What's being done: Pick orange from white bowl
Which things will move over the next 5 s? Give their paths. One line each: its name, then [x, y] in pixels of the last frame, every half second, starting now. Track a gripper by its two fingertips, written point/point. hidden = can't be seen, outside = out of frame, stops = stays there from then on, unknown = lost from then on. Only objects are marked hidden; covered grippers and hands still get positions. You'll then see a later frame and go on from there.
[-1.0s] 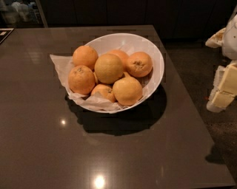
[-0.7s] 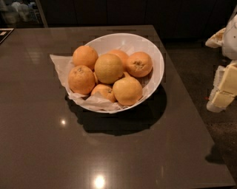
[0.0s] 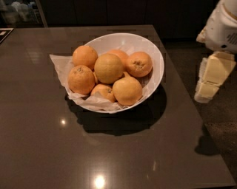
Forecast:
robot gripper with cream fingers: [201, 100]/[198, 40] [189, 87]/[189, 33] [177, 78]/[178, 30] [167, 73]/[169, 29] [157, 68]/[160, 28] [151, 70]/[152, 33] [147, 72]/[147, 37] [145, 73]/[145, 40] [143, 75]/[143, 43] [143, 78]/[142, 47] [142, 78]/[142, 51]

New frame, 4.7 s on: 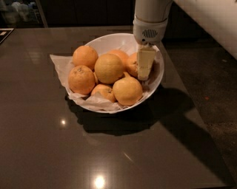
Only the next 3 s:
orange with dark navel: [139, 65] [139, 65] [142, 60] [149, 52] [153, 47] [154, 45] [153, 48]
robot gripper with cream fingers: [143, 79]/[142, 49] [142, 78]/[142, 52] [146, 73]/[145, 48] [152, 67]/[151, 41] [156, 64]/[155, 35] [157, 66]/[156, 32] [157, 73]/[156, 32]

